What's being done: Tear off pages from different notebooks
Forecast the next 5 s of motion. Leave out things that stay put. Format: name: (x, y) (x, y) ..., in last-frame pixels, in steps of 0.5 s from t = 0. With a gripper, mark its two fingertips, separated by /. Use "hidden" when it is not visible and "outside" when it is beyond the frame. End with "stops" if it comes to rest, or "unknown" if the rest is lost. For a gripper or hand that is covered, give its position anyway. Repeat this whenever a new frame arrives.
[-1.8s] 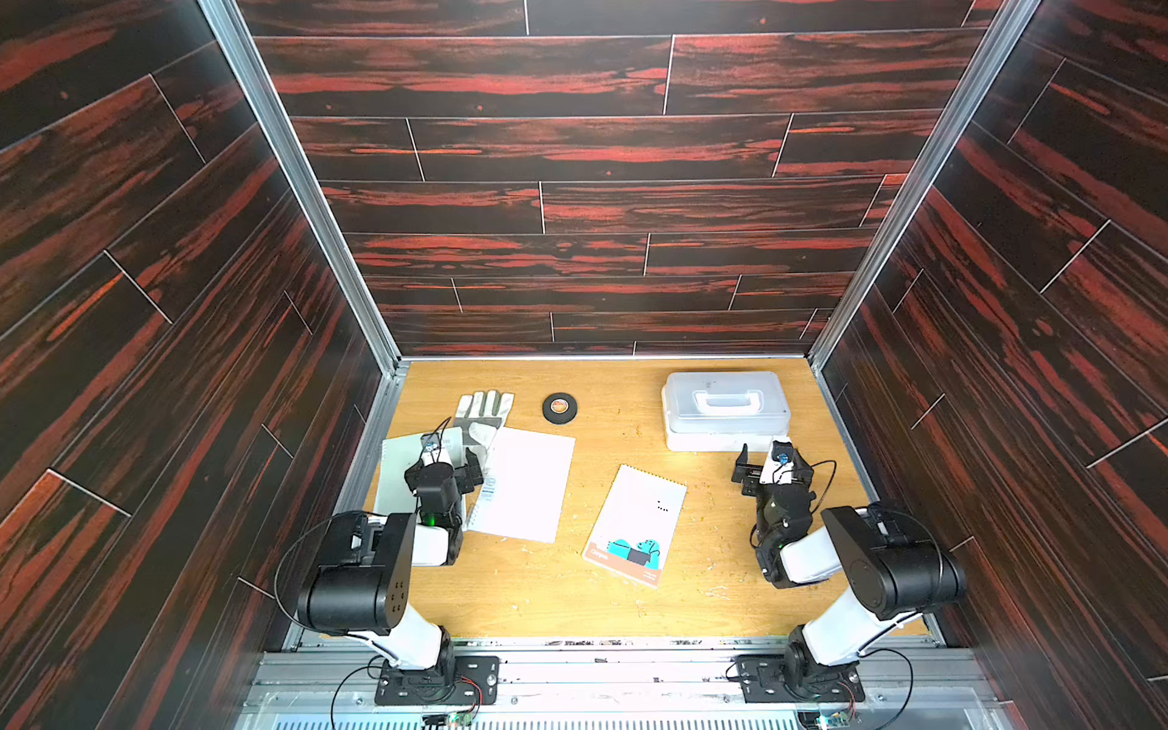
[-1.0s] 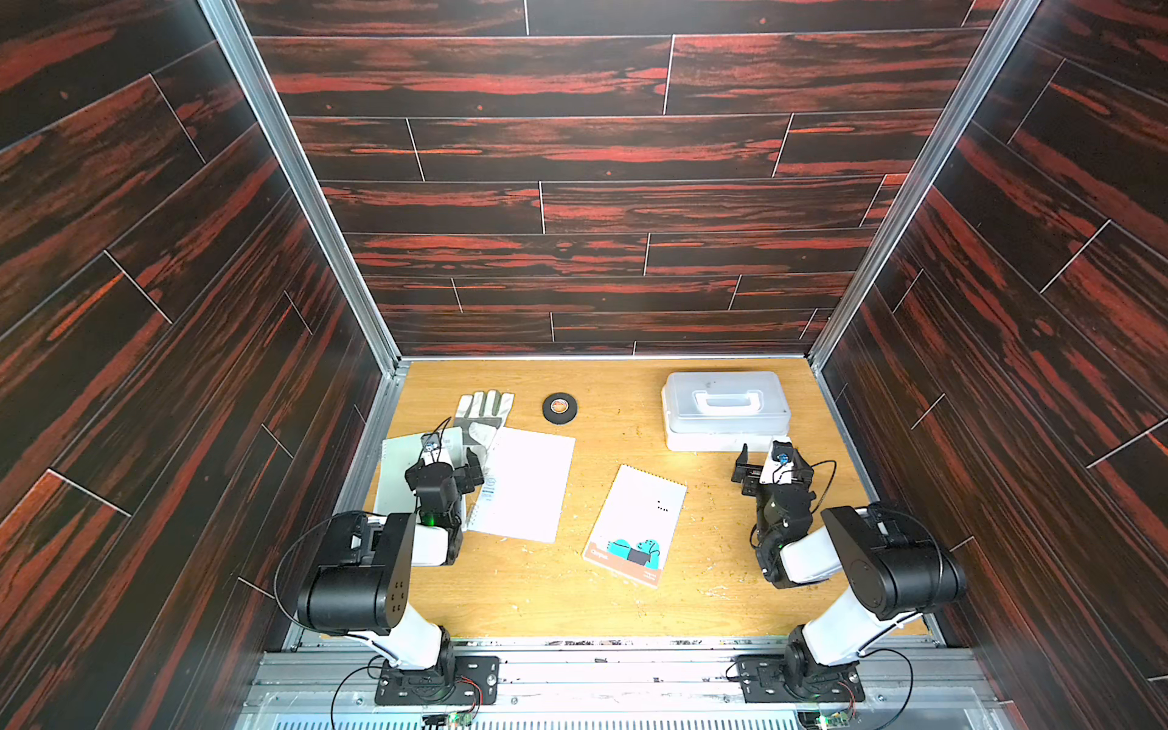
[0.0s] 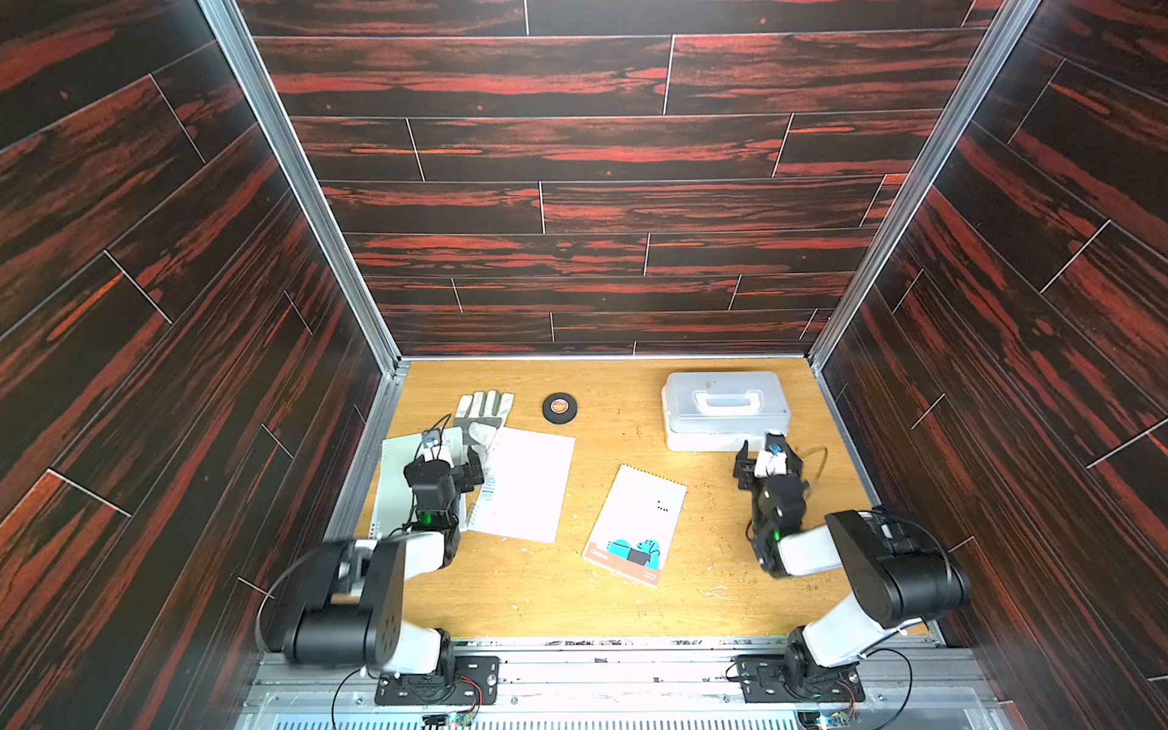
small spiral notebook: (635, 524) (635, 524) (635, 524) (635, 524) (617, 517) (610, 513) (610, 513) (610, 513) (611, 494) (619, 485) (625, 482)
light blue illustrated cover page: (635, 524) (635, 524) (635, 524) (635, 524) (617, 517) (610, 513) (610, 513) (610, 513) (611, 492) (619, 481) (625, 478)
left gripper: (418, 453)/(471, 447) (482, 463)/(518, 470) (546, 473)/(564, 493) (610, 484)/(611, 516) (605, 473)/(609, 503) (604, 467)/(610, 496) (591, 482)/(599, 513) (598, 504)/(599, 535) (603, 479)/(608, 504) (607, 468)/(615, 492) (610, 466)/(619, 490)
right gripper: (745, 443)/(792, 447) (719, 456)/(749, 467) (694, 468)/(706, 486) (668, 480)/(662, 506) (636, 467)/(632, 492) (635, 469)/(633, 498) (641, 496)/(641, 527) (632, 509)/(632, 537) (628, 490)/(626, 516) (631, 479)/(627, 506) (634, 474)/(631, 503)

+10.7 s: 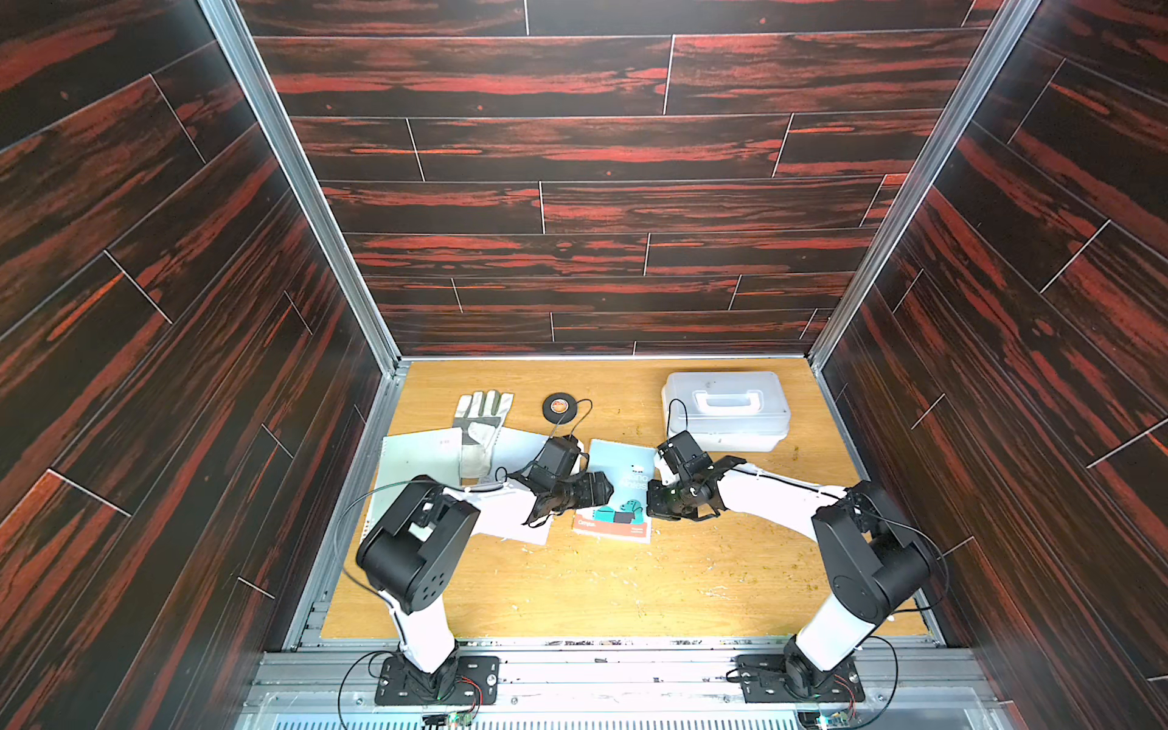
small spiral notebook: (617, 489) (605, 493) (602, 494) (602, 494) (602, 493) (609, 489) (604, 469) (582, 455) stops
light blue illustrated cover page: (617, 487) (605, 487) (602, 488) (602, 489) (602, 491) (609, 485) (598, 459) (580, 451) stops
left gripper: (604, 474)/(608, 500) (601, 498)/(598, 527) (597, 502)/(593, 533) (592, 500)/(589, 530) (587, 497)/(585, 526) (586, 492)/(583, 521) (606, 505)/(602, 527) (617, 515)/(614, 534) (579, 487)/(574, 513) (569, 478)/(570, 499) (570, 479)/(576, 495)
right gripper: (650, 484)/(648, 513) (648, 476)/(638, 498) (646, 478)/(634, 498) (643, 485)/(632, 503) (639, 491)/(630, 508) (637, 485)/(628, 498) (615, 473)/(608, 486) (618, 485)/(614, 506) (613, 472)/(608, 493) (571, 419)/(567, 440) (569, 400)/(567, 421)

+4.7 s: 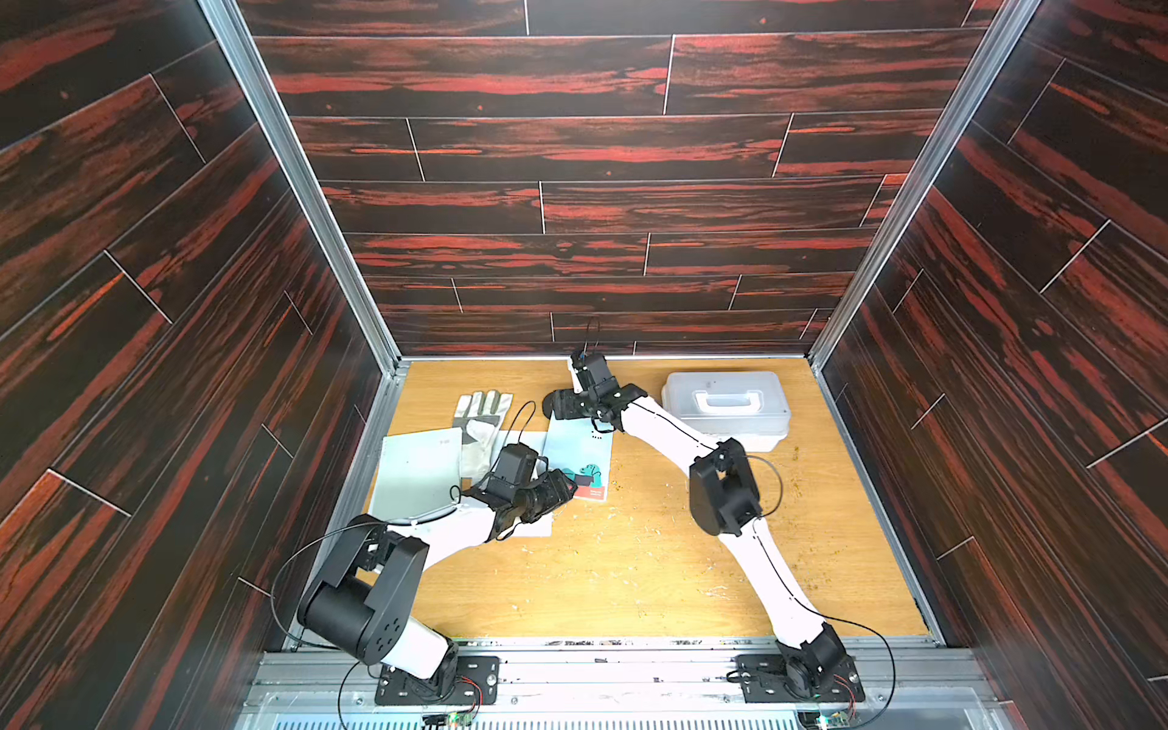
left gripper: (569, 476)/(573, 495) (568, 481)/(575, 497) (570, 487)/(575, 502) (556, 467)/(562, 484) (545, 459)/(554, 476) (548, 469)/(555, 484) (551, 484)/(557, 496) stops
right gripper: (551, 394)/(548, 416) (579, 408)/(576, 428) (583, 440)/(580, 460) (596, 464)/(593, 485) (606, 473)/(601, 494) (604, 480)/(595, 500) stops

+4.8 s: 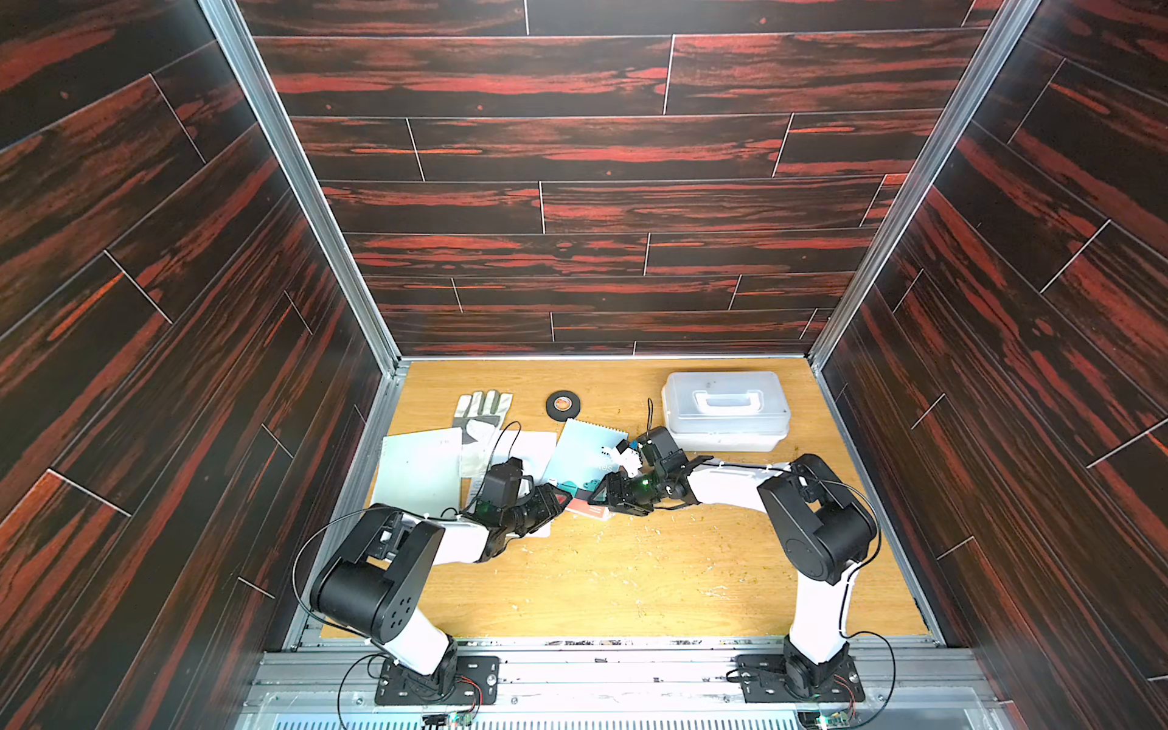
left gripper: (564, 487)/(568, 502) (541, 478)/(547, 497) (551, 458)/(558, 478) (551, 467)/(557, 485) (551, 467)/(557, 485) (551, 467)/(557, 485) (555, 469)/(559, 487) (569, 479)/(571, 496) (568, 487)/(569, 505) (576, 496)/(571, 524) (602, 496)/(599, 524)

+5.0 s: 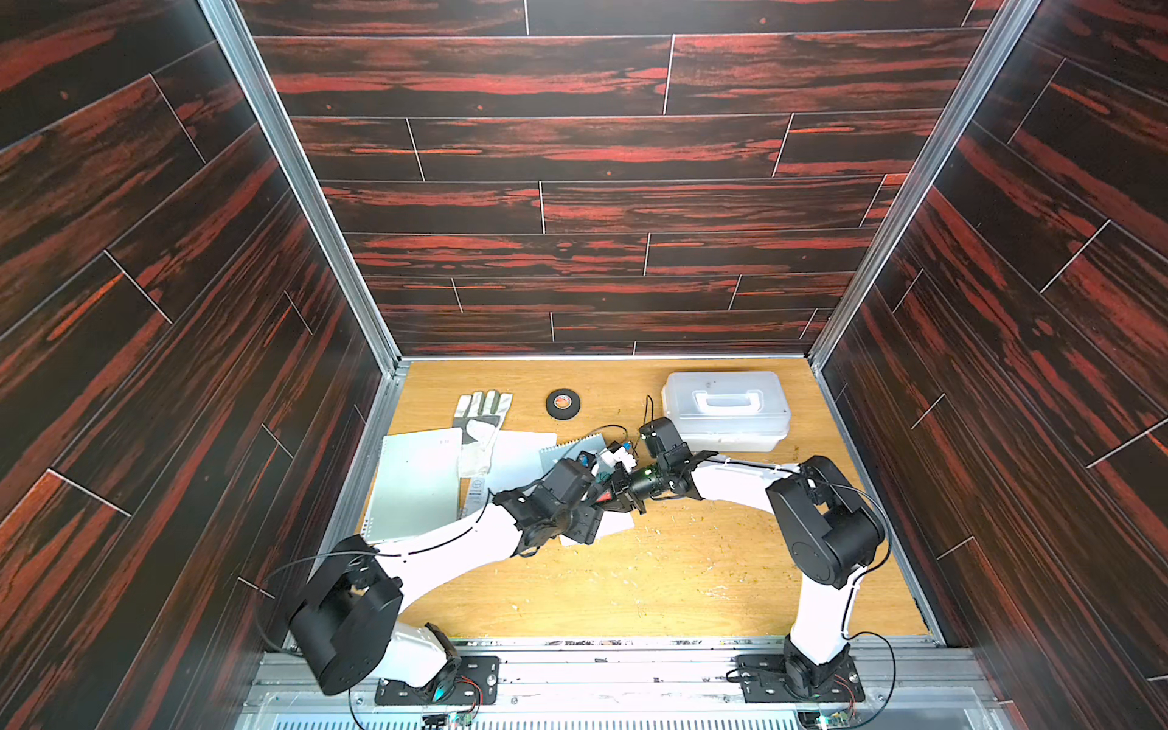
small spiral notebook: (589, 487) (589, 493) (611, 488) (618, 478) (617, 467) (611, 465) stops
light blue illustrated cover page: (580, 471) (584, 476) (592, 461) (578, 448) (557, 449) (527, 452) (497, 455) (483, 453) stops
left gripper: (604, 496)/(600, 524) (613, 482)/(611, 509) (610, 467)/(608, 501) (589, 448)/(590, 482) (577, 442)/(584, 458) (546, 440)/(553, 458) (516, 439)/(521, 458) (543, 441)/(549, 461) (561, 455)/(568, 473) stops
right gripper: (608, 478)/(600, 496) (615, 480)/(606, 498) (622, 456)/(613, 471) (626, 442)/(617, 458) (641, 462)/(631, 484) (643, 459)/(635, 481) (645, 455)/(638, 479) (640, 441)/(635, 466) (639, 446)/(634, 472) stops

